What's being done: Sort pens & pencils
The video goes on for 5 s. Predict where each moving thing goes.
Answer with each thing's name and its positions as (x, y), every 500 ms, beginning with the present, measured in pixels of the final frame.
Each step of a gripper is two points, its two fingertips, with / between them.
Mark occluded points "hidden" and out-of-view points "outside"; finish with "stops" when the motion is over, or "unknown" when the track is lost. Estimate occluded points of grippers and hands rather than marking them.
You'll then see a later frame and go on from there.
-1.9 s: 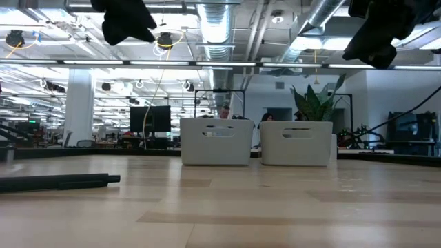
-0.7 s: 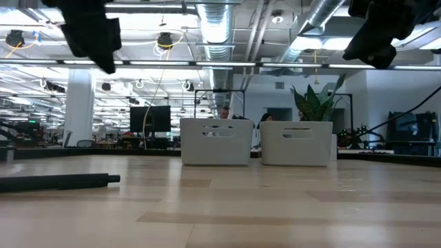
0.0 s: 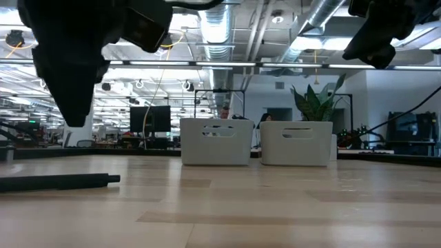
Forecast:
black pen: (54, 183) (53, 181) (51, 180) (51, 179) (51, 179) (51, 179) (51, 179) (51, 179) (86, 158) (126, 137) (168, 114)
robot's left gripper: (81, 123)/(84, 113) (51, 161)/(53, 158) (52, 187)/(52, 191) (58, 186)/(64, 190) (62, 186)/(69, 190) (57, 186)/(64, 190) (54, 187)/(59, 190) (64, 186)/(65, 187) (97, 171)/(98, 171) (134, 110)/(136, 110) (196, 84)/(198, 83)
robot's right gripper: (346, 52)/(344, 59) (345, 51)/(343, 58) (338, 59)/(338, 65) stops

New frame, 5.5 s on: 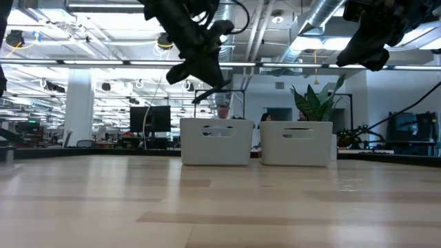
black pen: (211, 92) (215, 120) hidden hidden hidden hidden hidden hidden hidden hidden hidden
robot's left gripper: (220, 87)/(222, 85) (217, 117)/(219, 116) (214, 145)/(216, 144) (220, 143)/(223, 142) (219, 131)/(224, 128) (209, 67)/(212, 62) outside outside (97, 18)/(99, 15) (97, 44)/(99, 42) (98, 41)/(100, 37)
robot's right gripper: (338, 60)/(337, 66) (338, 60)/(337, 66) (338, 60)/(337, 66) (338, 60)/(337, 66) (338, 60)/(337, 66) (338, 60)/(337, 66) (328, 31)/(328, 38) (314, 11)/(315, 14) (309, 34)/(310, 38) (313, 46)/(314, 50) (319, 52)/(320, 57)

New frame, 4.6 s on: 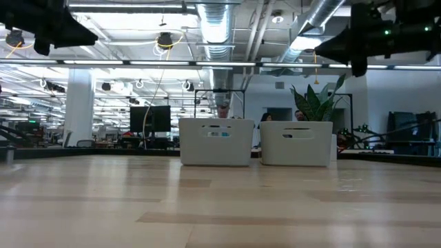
robot's left gripper: (97, 44)/(99, 41) (101, 33)/(102, 28) (109, 29)/(111, 25) (124, 57)/(126, 55) (117, 76)/(120, 74) (110, 84)/(113, 82) (110, 85)/(113, 83) (109, 83)/(112, 81) (108, 85)/(111, 84) (117, 84)/(119, 83) (116, 87)/(118, 86)
robot's right gripper: (314, 48)/(315, 52) (320, 53)/(321, 57) (321, 55)/(322, 59) (321, 55)/(322, 59) (320, 57)/(322, 61) (323, 57)/(325, 61) (332, 58)/(334, 62) (338, 64)/(340, 68) (338, 72)/(340, 75) (337, 76)/(338, 79) (336, 80)/(337, 84)

